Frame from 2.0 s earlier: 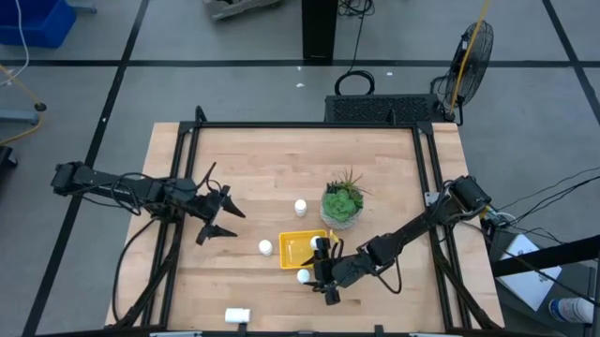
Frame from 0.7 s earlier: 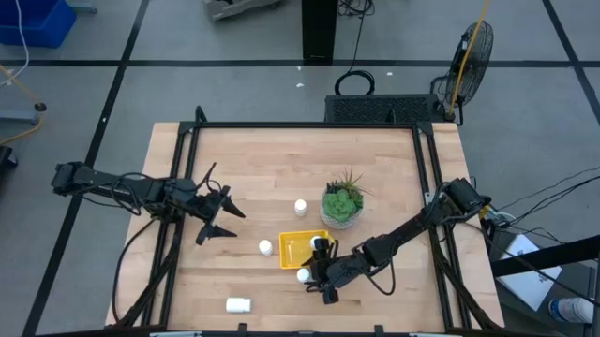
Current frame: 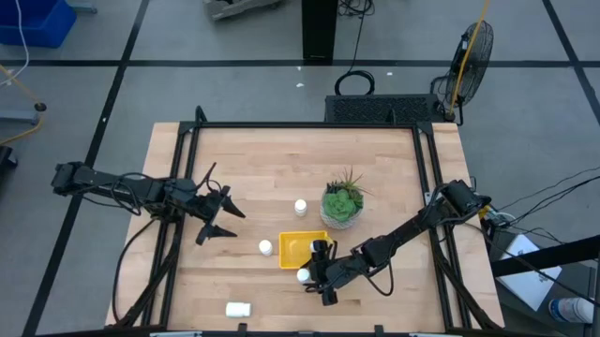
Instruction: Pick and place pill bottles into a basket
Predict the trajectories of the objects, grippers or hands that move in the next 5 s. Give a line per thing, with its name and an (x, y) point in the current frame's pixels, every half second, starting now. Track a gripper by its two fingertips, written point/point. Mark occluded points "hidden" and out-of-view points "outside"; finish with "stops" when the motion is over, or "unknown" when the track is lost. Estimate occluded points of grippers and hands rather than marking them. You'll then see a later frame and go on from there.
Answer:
white pill bottle: (304, 275) (305, 277) (304, 276) (308, 268) (312, 261) stops
robot's right gripper: (302, 284)/(300, 268) (301, 281)/(300, 271) (300, 283)/(298, 272) (305, 271)/(304, 261) (309, 264)/(309, 254) (311, 264)/(311, 254) (313, 267)/(313, 256) stops

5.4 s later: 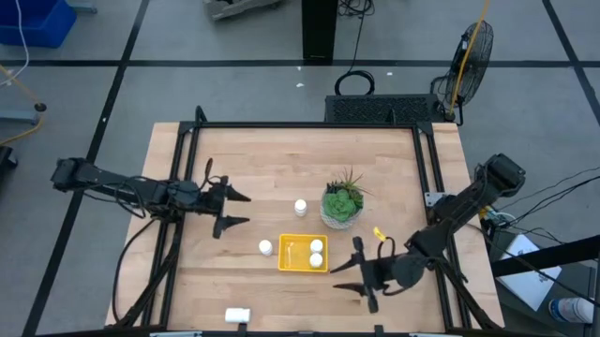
robot's left gripper: (252, 200)/(251, 219) (267, 194)/(269, 212) (279, 197)/(279, 215) (291, 193)/(293, 211) (298, 195)/(299, 213) (300, 195)/(301, 212) (300, 196)/(301, 213) (301, 197)/(302, 214) (302, 200)/(302, 212) stops

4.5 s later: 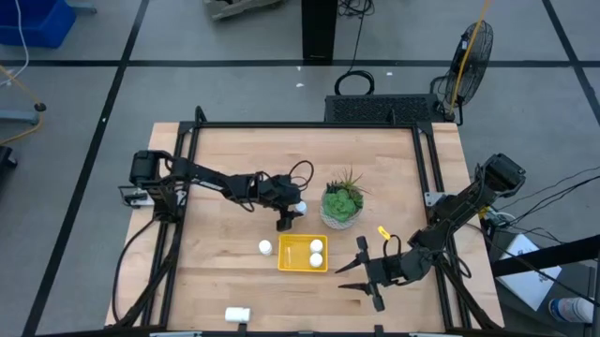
white pill bottle: (300, 208) (300, 209) (300, 210) (300, 210) (300, 214) (295, 230) (297, 236) (299, 241) (300, 243) stops
robot's left gripper: (303, 201)/(303, 214) (303, 203)/(303, 216) (304, 204)/(304, 216) (305, 204)/(304, 215) (306, 208)/(305, 218) (301, 224)/(300, 235) (302, 232)/(301, 243) (306, 236)/(304, 246) stops

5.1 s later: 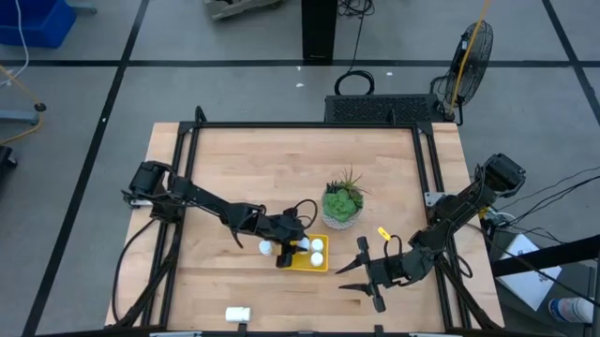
robot's left gripper: (308, 239)/(307, 249) (309, 237)/(307, 254) (307, 232)/(305, 248) (287, 220)/(285, 237) (268, 225)/(267, 242) (267, 235)/(264, 251) (268, 238)/(266, 254) (269, 239)/(267, 254) (270, 239)/(268, 250) (270, 238)/(269, 248) (278, 232)/(276, 243)

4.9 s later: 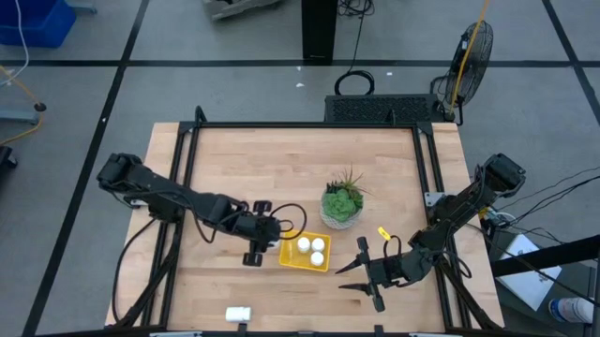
white pill bottle: (272, 242) (278, 239) (284, 240) (289, 242) stops
robot's left gripper: (276, 233)/(274, 244) (282, 230)/(280, 241) (289, 232)/(287, 242) (292, 235)/(289, 246) (294, 236)/(291, 247) (294, 234)/(292, 244) (295, 232)/(293, 242) (294, 233)/(292, 243) (290, 234)/(287, 248) (264, 257)/(261, 272) (233, 286)/(232, 301)

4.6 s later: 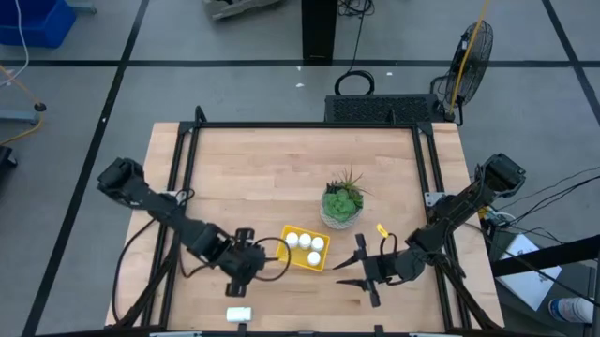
robot's left gripper: (257, 261)/(255, 276) (233, 287)/(231, 302) (236, 301)/(234, 317) (233, 305)/(232, 321) (232, 301)/(231, 317) (239, 297)/(236, 313) (239, 300)/(235, 317) (237, 306)/(235, 323) (235, 311)/(234, 326) (235, 304)/(235, 322) (241, 300)/(247, 314)

